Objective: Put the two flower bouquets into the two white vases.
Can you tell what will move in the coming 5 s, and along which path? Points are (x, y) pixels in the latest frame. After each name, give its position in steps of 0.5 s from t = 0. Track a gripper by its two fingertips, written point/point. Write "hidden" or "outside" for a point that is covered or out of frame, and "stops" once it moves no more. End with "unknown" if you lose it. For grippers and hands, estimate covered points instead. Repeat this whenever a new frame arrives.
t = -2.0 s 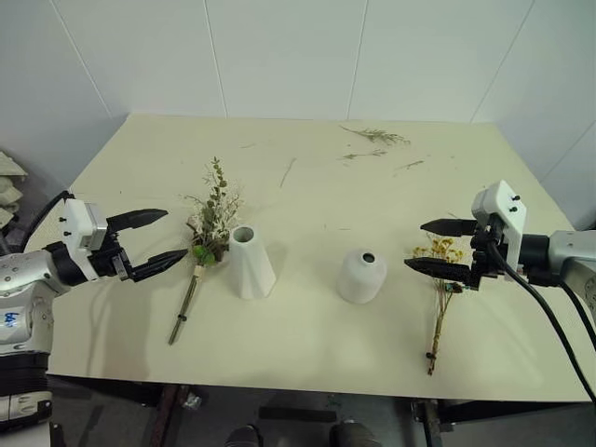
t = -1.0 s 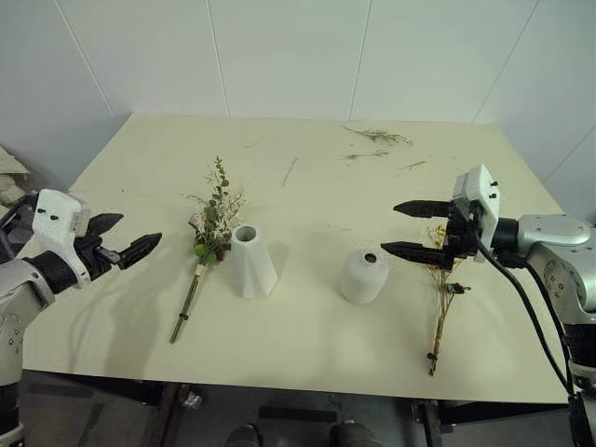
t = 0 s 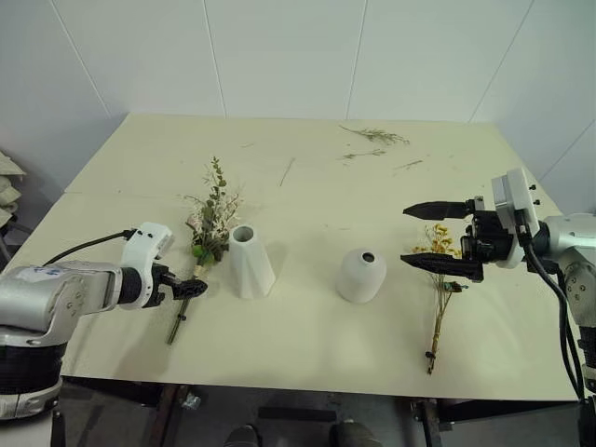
pink rose and white flower bouquet: (205, 238) (201, 223) (196, 145) (196, 61) (208, 58) (217, 71) (221, 82) (226, 96) (231, 107) (241, 116) (241, 127)
left gripper: (194, 282)/(208, 287) (194, 263)/(198, 265) (194, 194)/(199, 196) (209, 117)/(217, 121) (233, 111)/(239, 116) (244, 129)/(249, 134) (243, 147)/(249, 153) (247, 166)/(253, 170) (249, 179)/(255, 184) (258, 189)/(265, 194) (252, 193)/(264, 205)
right gripper: (402, 211)/(399, 257) (405, 209)/(400, 254) (409, 208)/(402, 254) (412, 209)/(404, 257) (421, 213)/(413, 264) (422, 215)/(412, 265) (422, 215)/(411, 265) (421, 217)/(410, 265) (418, 216)/(406, 264) stops

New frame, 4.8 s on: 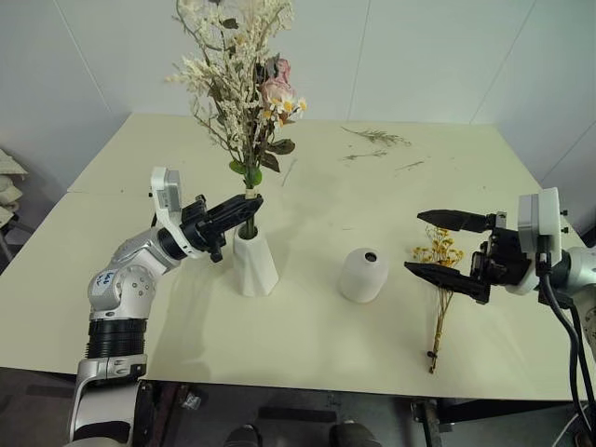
pink rose and white flower bouquet: (241, 121) (242, 137) (242, 152) (236, 156) stops
yellow flower bouquet: (440, 285) (440, 285) (440, 285) (440, 285) (440, 285) (440, 285) (433, 254) (423, 202) (413, 151) (376, 110) (358, 111)
left gripper: (257, 195)/(264, 199) (245, 192)/(265, 215) (223, 201)/(236, 234) (187, 199)/(189, 240) (174, 196)/(169, 239) (180, 199)/(173, 240) (187, 201)/(179, 241) (192, 200)/(185, 240) (197, 199)/(191, 239) (197, 195)/(191, 233) (194, 195)/(189, 233)
right gripper: (416, 215)/(404, 264) (416, 215)/(403, 264) (415, 217)/(402, 264) (439, 235)/(418, 270) (459, 267)/(438, 281) (452, 297)/(437, 303) (439, 282)/(427, 290) (431, 243)/(422, 248) (423, 203)/(417, 207) (381, 179)/(374, 183) (361, 188)/(353, 192)

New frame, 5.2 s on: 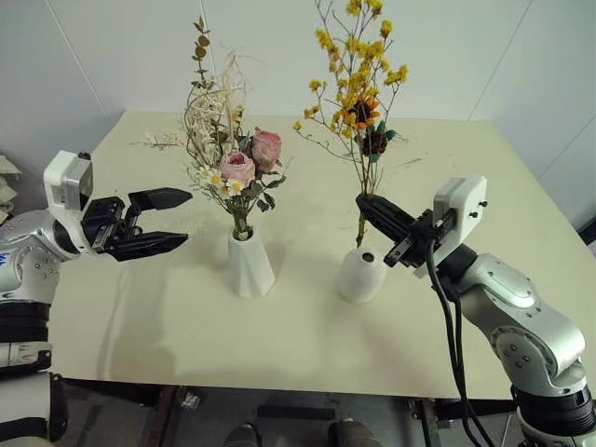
yellow flower bouquet: (360, 115) (364, 119) (369, 121) (383, 123) (385, 135) (384, 150) (377, 158) (374, 172) (371, 179) (364, 187) (347, 205)
left gripper: (193, 196)/(189, 236) (211, 241)/(197, 294) (217, 255)/(201, 311) (220, 260)/(207, 316) (224, 259)/(211, 315) (226, 257)/(215, 312) (218, 253)/(208, 309) (216, 253)/(206, 308) (220, 247)/(212, 302) (225, 239)/(219, 294) (222, 236)/(217, 289)
right gripper: (363, 194)/(356, 198) (369, 197)/(360, 203) (369, 201)/(362, 206) (377, 203)/(370, 208) (379, 206)/(372, 210) (378, 212)/(371, 217) (374, 217)/(367, 222) (373, 226)/(366, 231) (373, 230)/(364, 235) (374, 231)/(361, 240) (389, 233)/(362, 262)

